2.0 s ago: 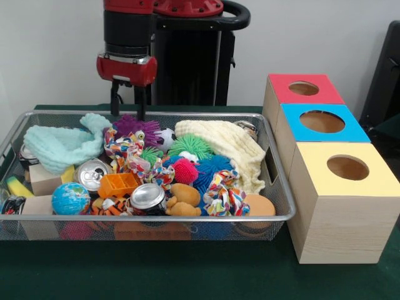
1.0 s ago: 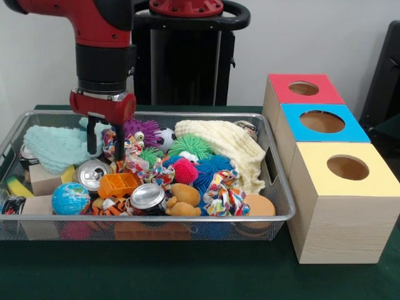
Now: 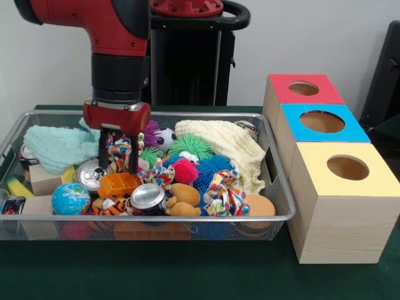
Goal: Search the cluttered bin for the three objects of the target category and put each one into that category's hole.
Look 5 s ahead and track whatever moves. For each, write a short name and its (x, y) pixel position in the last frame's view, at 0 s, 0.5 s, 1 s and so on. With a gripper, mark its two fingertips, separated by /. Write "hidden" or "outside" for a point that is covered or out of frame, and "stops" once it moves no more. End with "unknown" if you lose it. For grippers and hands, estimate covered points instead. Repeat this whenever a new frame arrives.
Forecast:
crumpled multicolored paper: (159, 174) (164, 174) (166, 174) (170, 178) (165, 177) (160, 176) (160, 173) (141, 136) (152, 70) (227, 62) (323, 68)
gripper: (128, 170)/(106, 166) (135, 174)/(113, 170) (169, 177)/(146, 174) (182, 189)/(159, 186) (170, 182)/(147, 178) (166, 186)/(144, 182) (161, 187)/(161, 187) (134, 153)/(134, 153) (132, 76)/(132, 76) (209, 71)/(209, 71) (305, 77)/(305, 77)

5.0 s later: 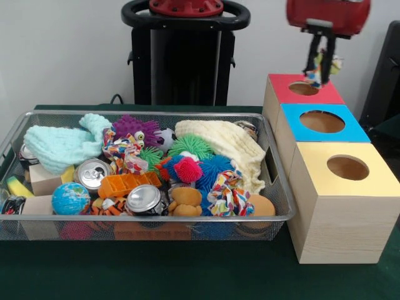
crumpled multicolored paper: (323, 68) (369, 70) (358, 83) (342, 83) (329, 83) (311, 80) (295, 79) (296, 85) (302, 85) (305, 80) (297, 68)
gripper: (299, 77)/(299, 77) (353, 77)/(353, 77) (347, 90)/(347, 90) (331, 89)/(331, 89) (317, 89)/(317, 89) (314, 79)/(314, 79) (284, 84)/(284, 84) (285, 90)/(285, 90) (292, 91)/(292, 91) (293, 89)/(293, 89) (292, 72)/(292, 72)

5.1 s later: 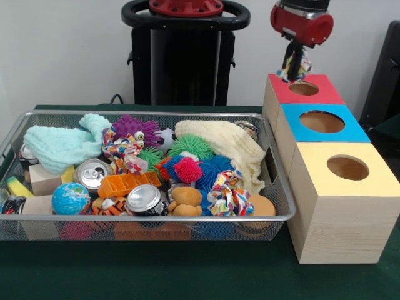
crumpled multicolored paper: (295, 66) (259, 108) (245, 142) (241, 141) (297, 154) (344, 166) (368, 181) (380, 179) (361, 166) (347, 169) (352, 170)
gripper: (285, 74)/(285, 74) (247, 106)/(247, 106) (233, 151)/(233, 151) (222, 145)/(222, 145) (272, 156)/(272, 156) (329, 173)/(329, 173) (349, 189)/(349, 189) (367, 189)/(367, 189) (354, 169)/(354, 169) (324, 178)/(324, 178) (336, 177)/(336, 177)

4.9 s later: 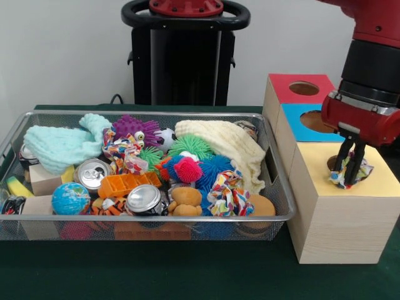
crumpled multicolored paper: (351, 171) (355, 169) (353, 164) (359, 166) (359, 166) (357, 163) (355, 161) (351, 159) stops
gripper: (335, 177)/(335, 177) (340, 176)/(340, 176) (338, 169)/(338, 169) (346, 173)/(346, 173) (345, 174)/(345, 174) (347, 176)/(341, 173) (349, 176)/(330, 164) (345, 173)/(327, 160) (344, 163)/(325, 149) (360, 158)/(338, 145) (365, 136)/(365, 136)

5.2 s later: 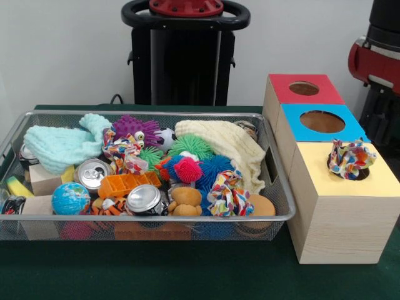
crumpled multicolored paper: (351, 159) (351, 159) (351, 159) (351, 159) (351, 159) (348, 161) (341, 161) (344, 163) (351, 158) stops
gripper: (368, 136)/(368, 136) (377, 158)/(377, 158) (388, 160)/(388, 160) (393, 149)/(393, 149) (370, 144)/(370, 144) (356, 147)/(356, 147) (346, 162)/(346, 162) (342, 179)/(342, 179) (383, 181)/(383, 181) (397, 159)/(397, 159) (375, 137)/(375, 137)

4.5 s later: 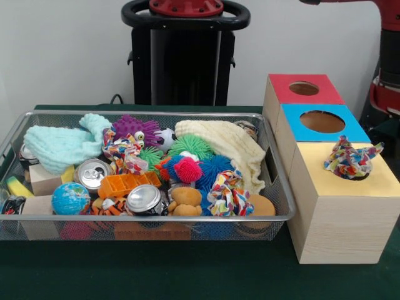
gripper: (398, 159)/(398, 159) (375, 138)/(375, 138) (346, 115)/(346, 115) (316, 137)/(316, 137) (324, 132)/(324, 132) (348, 108)/(348, 108) (347, 145)/(347, 145) (351, 149)/(351, 149) (356, 150)/(356, 150) (371, 151)/(371, 151) (363, 151)/(363, 151)

